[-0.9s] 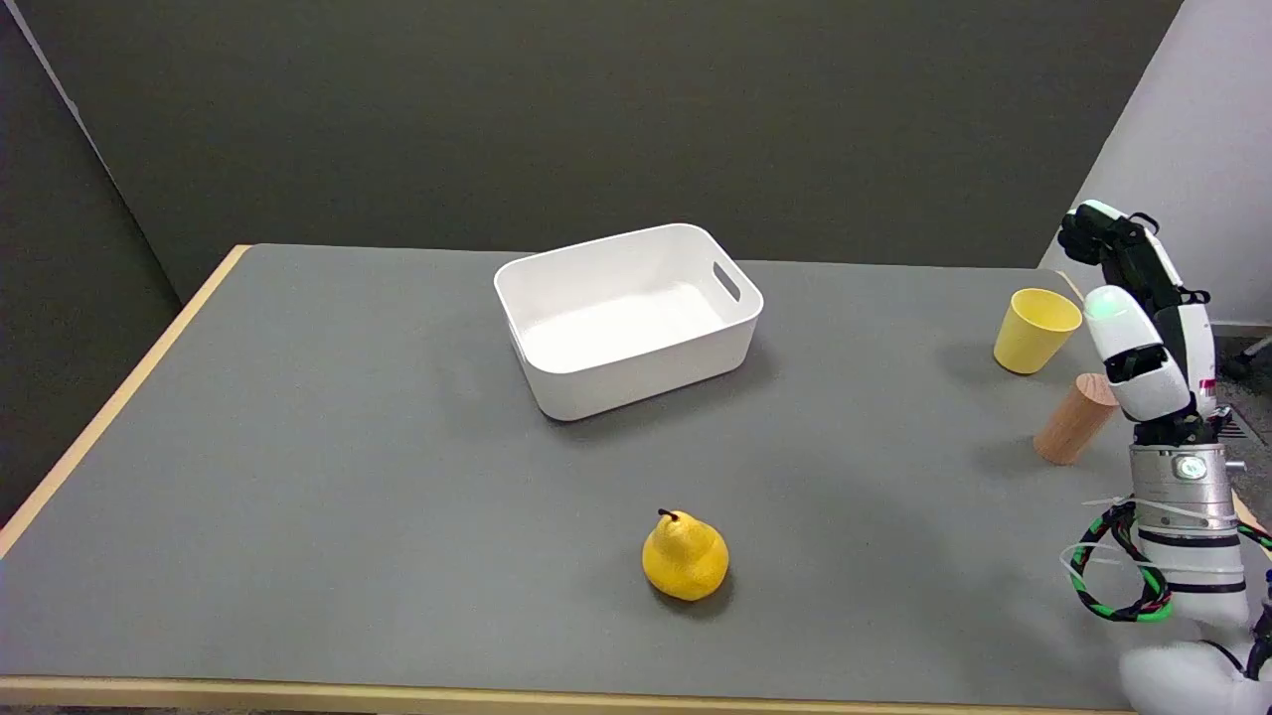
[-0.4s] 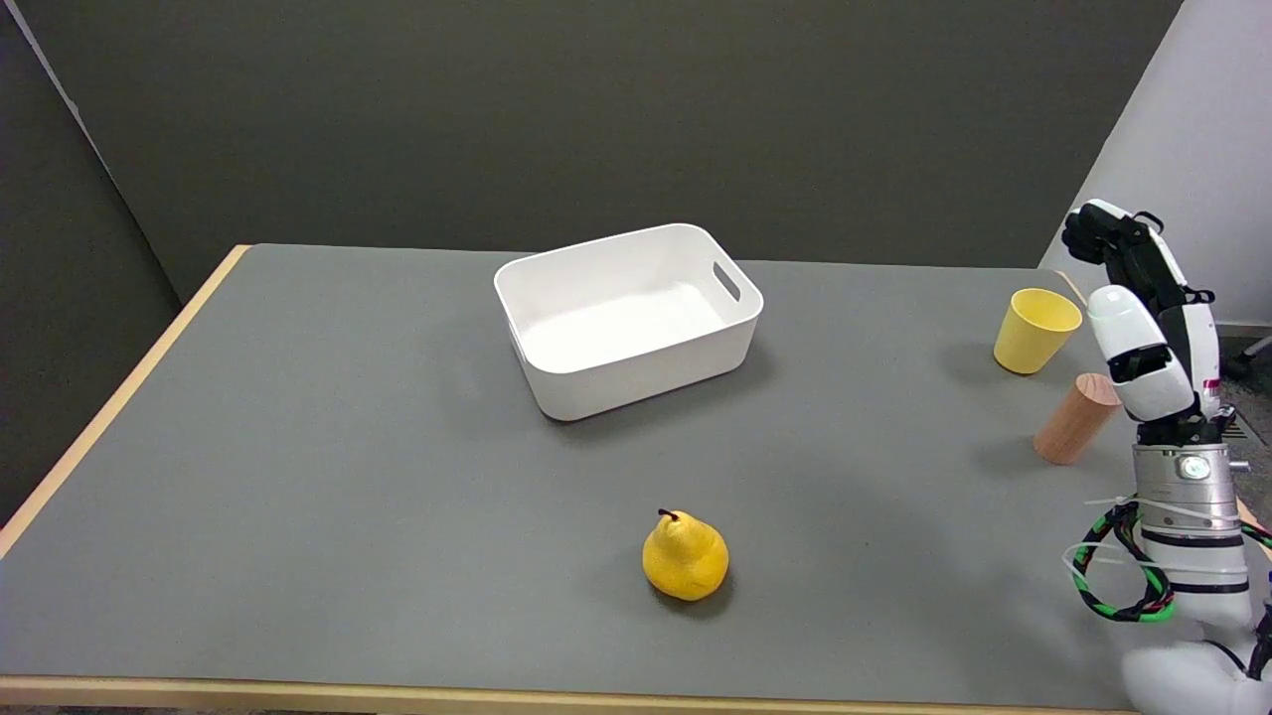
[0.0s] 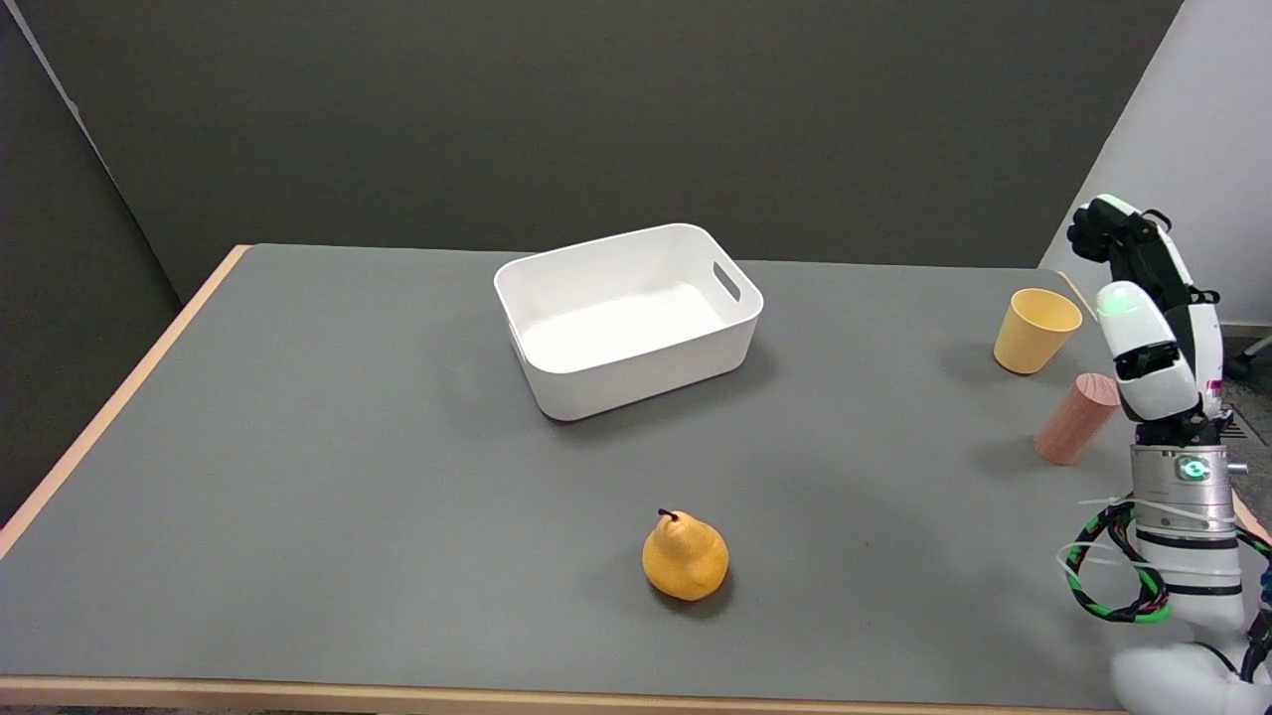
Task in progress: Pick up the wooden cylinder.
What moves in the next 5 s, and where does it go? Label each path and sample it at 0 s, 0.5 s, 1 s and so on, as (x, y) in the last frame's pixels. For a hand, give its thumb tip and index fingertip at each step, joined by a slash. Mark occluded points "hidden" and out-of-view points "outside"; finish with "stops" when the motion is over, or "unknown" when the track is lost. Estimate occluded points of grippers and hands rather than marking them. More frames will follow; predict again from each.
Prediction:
right robot hand: (1111, 292)/(1075, 220) (1134, 284)/(1108, 211) (1161, 282)/(1144, 207) (1184, 288)/(1175, 219) (1194, 295)/(1185, 243) (1199, 304)/(1187, 271) (1200, 324)/(1178, 307) (1183, 340)/(1159, 331) (1153, 350)/(1132, 344) (1122, 355)/(1103, 350) (1095, 358)/(1079, 354)

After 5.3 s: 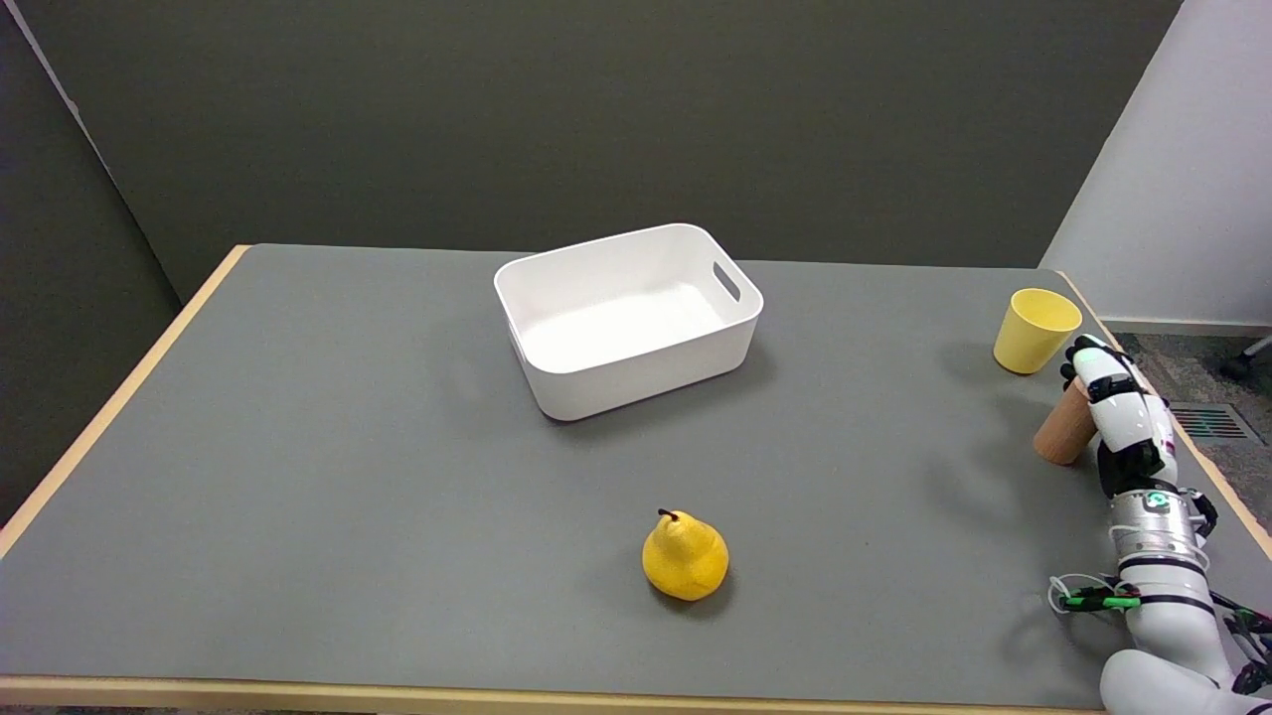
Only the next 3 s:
right robot hand: (1083, 360)/(1069, 355) (1063, 368)/(1069, 352) (1055, 379)/(1069, 355) (1059, 387)/(1055, 365) (1055, 389)/(1047, 379) (1051, 397)/(1051, 382) (1047, 404)/(1054, 384)

